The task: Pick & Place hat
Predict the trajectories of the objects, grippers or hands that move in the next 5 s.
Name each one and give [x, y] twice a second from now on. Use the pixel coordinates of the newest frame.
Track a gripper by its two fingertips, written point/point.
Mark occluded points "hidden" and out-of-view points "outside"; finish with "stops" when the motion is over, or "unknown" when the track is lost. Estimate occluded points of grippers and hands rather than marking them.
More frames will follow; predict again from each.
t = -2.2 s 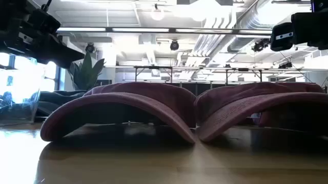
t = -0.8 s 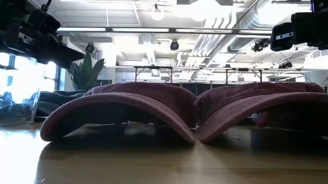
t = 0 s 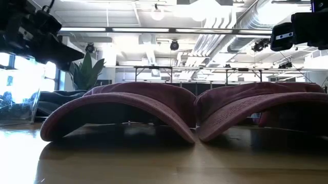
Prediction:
maroon baseball cap: [123, 108] [123, 108] [123, 108] [123, 108] [124, 109] [131, 100] [152, 68] [128, 94] [127, 98] [133, 99] [147, 105]
robot's left gripper: [82, 58]/[81, 57] [78, 20]/[77, 18] [107, 16]/[106, 15] [145, 69]/[143, 64] [145, 103]/[137, 104] [147, 95]/[147, 95] [147, 10]/[147, 10] [107, 90]/[103, 90] [126, 42]/outside [110, 106]/[96, 101] [123, 118]/[123, 118]

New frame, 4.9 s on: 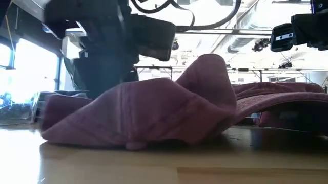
maroon baseball cap: [145, 108] [156, 93] [156, 98] [156, 103] [156, 106] [156, 105] [156, 105] [159, 107] [169, 107] stops
maroon baseball cap: [266, 109] [270, 108] [270, 108] [270, 108] [271, 108] [272, 108] [273, 108] stops
robot's left gripper: [117, 128]/[115, 128] [139, 70]/[140, 70] [138, 115]/[144, 120] [134, 84]/[136, 88] [154, 102]/[150, 123] [165, 112]/[166, 126] [154, 121]/[152, 120] [137, 117]/[129, 105] [167, 91]/[161, 87] [163, 63]/[144, 41] [191, 66]/[174, 84]

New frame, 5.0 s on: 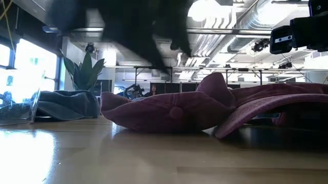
maroon baseball cap: [169, 108] [169, 108] [169, 108] [166, 59] [147, 28] [136, 64] [142, 88] [142, 107] [139, 108] [136, 111] [134, 113]
robot's left gripper: [191, 66]/[174, 84] [189, 108]/[179, 127] [176, 130]/[173, 135] [159, 24]/[158, 24] outside [143, 22]/[143, 22] [147, 82]/[141, 75] [170, 34]/[143, 15] [159, 95]/[149, 106] [151, 139]/[154, 138] [143, 67]/[144, 60]

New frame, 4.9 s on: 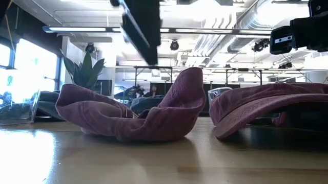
maroon baseball cap: [134, 113] [134, 113] [133, 111] [149, 110] [151, 110] [152, 110] [152, 110] [152, 107] [143, 78] [125, 20] [120, 7]
robot's left gripper: [152, 66]/[154, 49] [129, 119]/[132, 121] [140, 113]/[141, 113] [154, 76]/[154, 77] [139, 113]/[147, 121] [144, 86]/[151, 95] [154, 99]/[156, 117] [157, 124]/[159, 129] [156, 37]/[156, 37] outside outside

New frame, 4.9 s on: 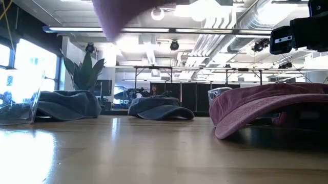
maroon baseball cap: [134, 5] [62, 14] [30, 12] hidden hidden [12, 60] [14, 63] stops
robot's left gripper: outside outside outside outside outside outside [3, 25]/outside [7, 8]/outside outside [30, 13]/[29, 12] outside

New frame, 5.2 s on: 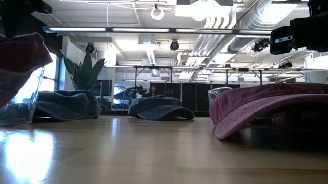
robot's left gripper: [7, 36]/outside [27, 49]/[15, 48] outside [10, 38]/[8, 38] [39, 38]/[29, 35] [122, 11]/[122, 4] [179, 38]/[181, 32] [175, 74]/[177, 70] [174, 68]/[176, 64] [177, 63]/[179, 60] [177, 66]/[178, 64]
robot's right gripper: [294, 23]/[292, 24] [294, 23]/[292, 24] [294, 23]/[292, 24] [294, 23]/[292, 24] [294, 23]/[292, 24] [294, 23]/[292, 24] [294, 24]/[292, 24] [279, 21]/[278, 22] [268, 1]/[268, 2] [253, 12]/[251, 15] [264, 52]/[259, 57]

